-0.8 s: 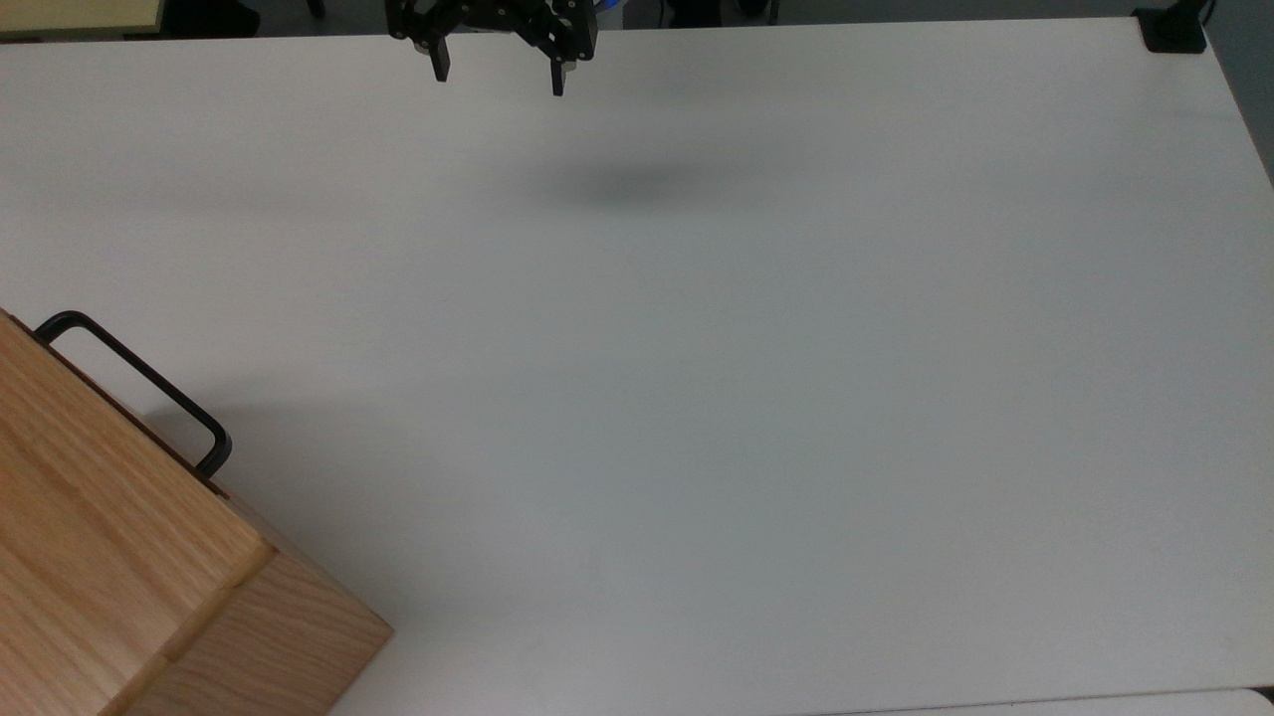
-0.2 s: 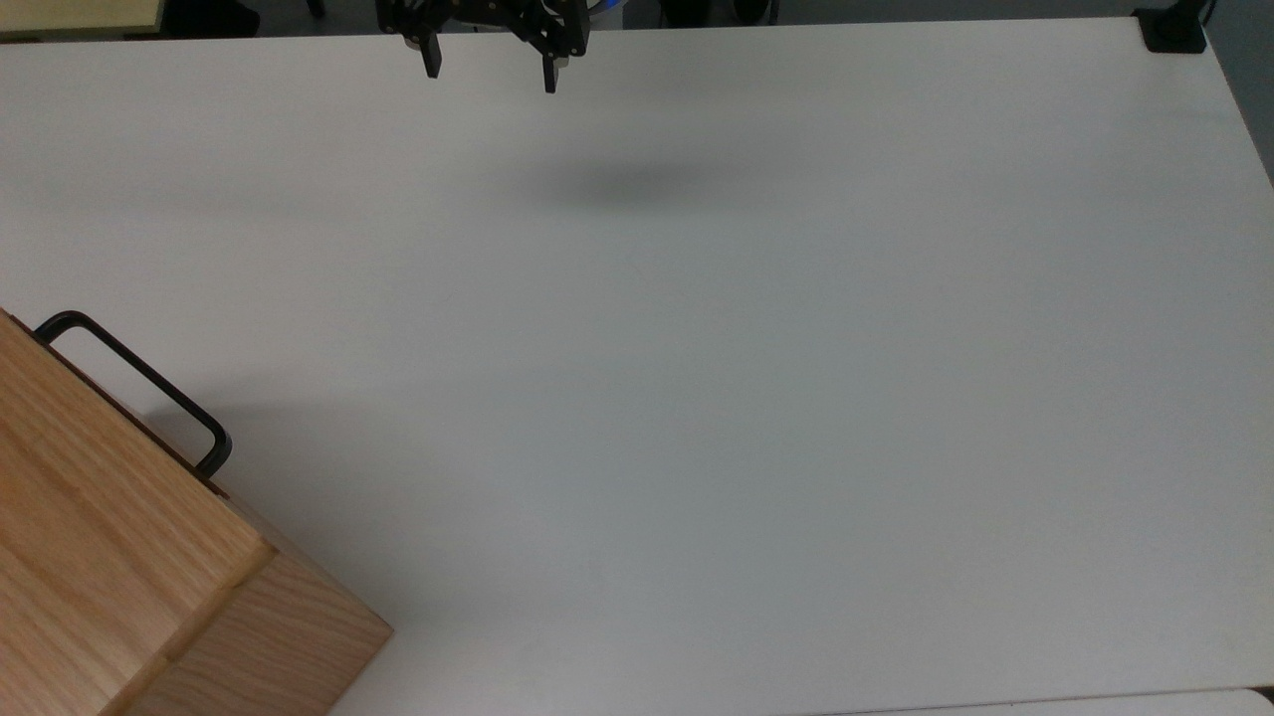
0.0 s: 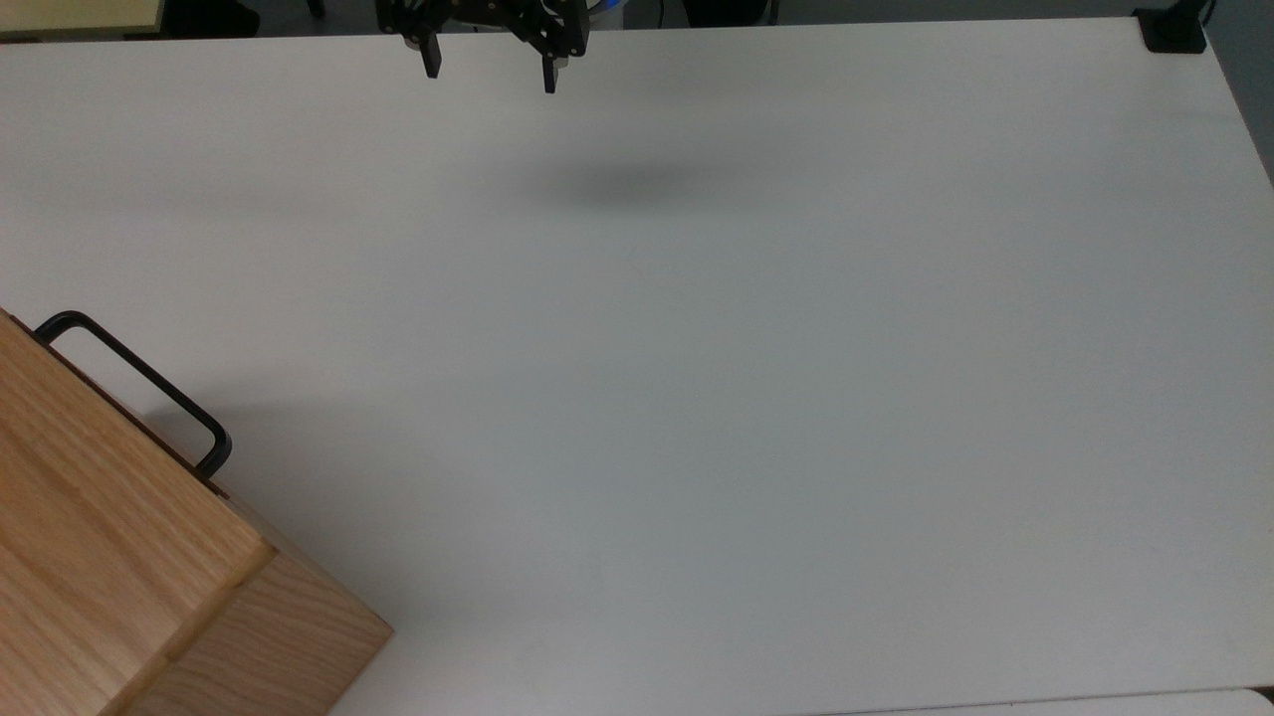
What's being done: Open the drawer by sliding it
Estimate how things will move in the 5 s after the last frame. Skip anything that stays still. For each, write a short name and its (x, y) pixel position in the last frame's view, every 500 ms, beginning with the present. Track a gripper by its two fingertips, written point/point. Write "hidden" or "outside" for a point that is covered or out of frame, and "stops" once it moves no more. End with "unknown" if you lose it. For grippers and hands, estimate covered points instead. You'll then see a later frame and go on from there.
wooden drawer with black handle: (86, 469) (86, 469) (86, 469) (86, 469) (86, 469) (86, 469) (86, 469) (88, 468) (122, 443) (192, 393) (231, 366)
gripper: (441, 71)/(549, 85) (424, 112)/(534, 103) (290, 216)/(413, 202) (210, 270)/(336, 260) (117, 322)/(241, 309) (110, 365)/(196, 351) (124, 375)/(177, 362) (126, 376)/(147, 372) (148, 361)/(168, 357) (251, 293)/(267, 289) (297, 277)/(313, 273)

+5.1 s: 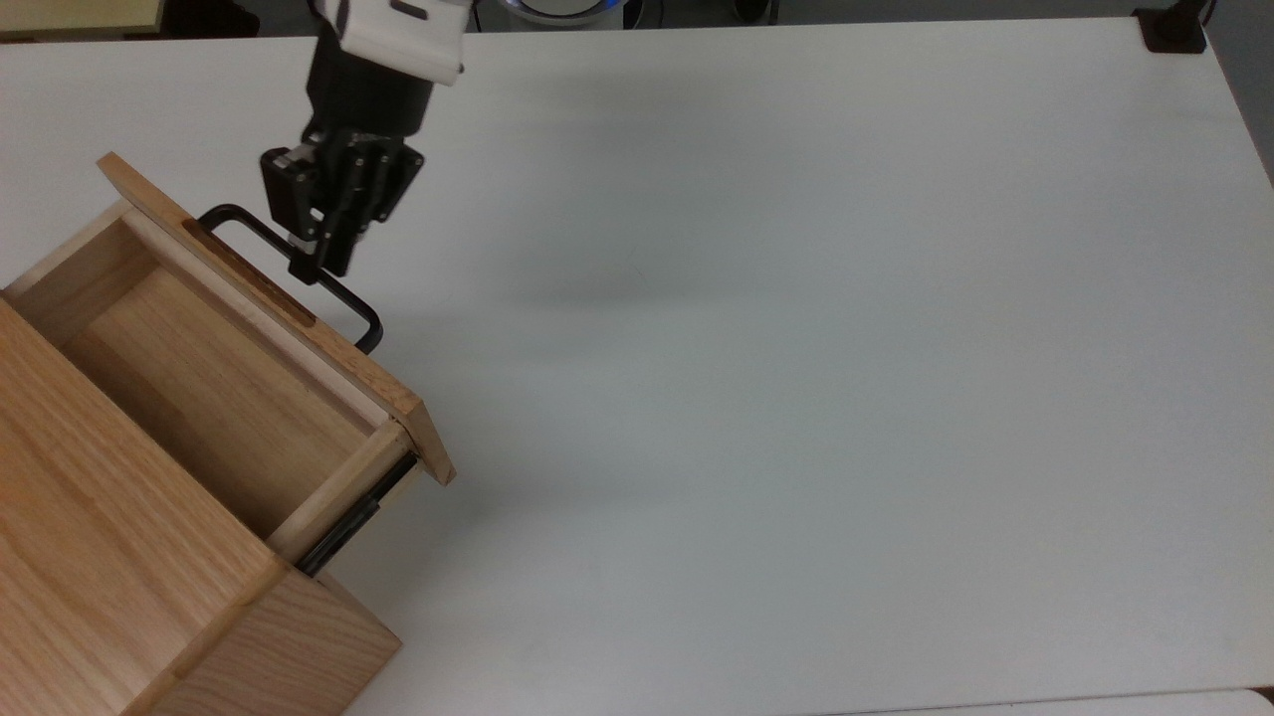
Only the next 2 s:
gripper: (302, 279)/(325, 273) (330, 225)/(427, 202) (420, 102)/(534, 87) (463, 64)/(575, 73) unknown

